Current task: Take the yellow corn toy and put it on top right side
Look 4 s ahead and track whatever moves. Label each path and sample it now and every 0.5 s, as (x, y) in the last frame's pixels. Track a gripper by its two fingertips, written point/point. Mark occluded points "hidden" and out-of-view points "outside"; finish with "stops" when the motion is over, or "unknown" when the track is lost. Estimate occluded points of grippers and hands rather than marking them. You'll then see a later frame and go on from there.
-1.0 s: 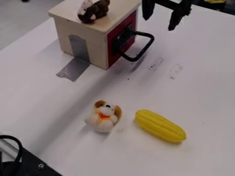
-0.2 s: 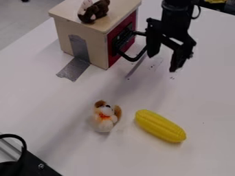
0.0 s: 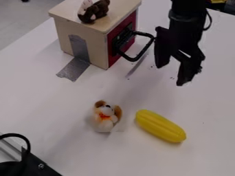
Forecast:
yellow corn toy: (160, 126) (160, 125) (158, 123) (151, 120) (146, 118) (182, 82) (199, 69) (201, 65) (201, 64)
black robot gripper: (159, 68)/(180, 86) (173, 89)/(185, 112) (169, 111)/(174, 134) (162, 112)/(167, 133) (156, 112)/(162, 130) (183, 76)/(198, 91) (195, 64)/(212, 73) (195, 60)/(213, 69) (196, 50)/(219, 60)

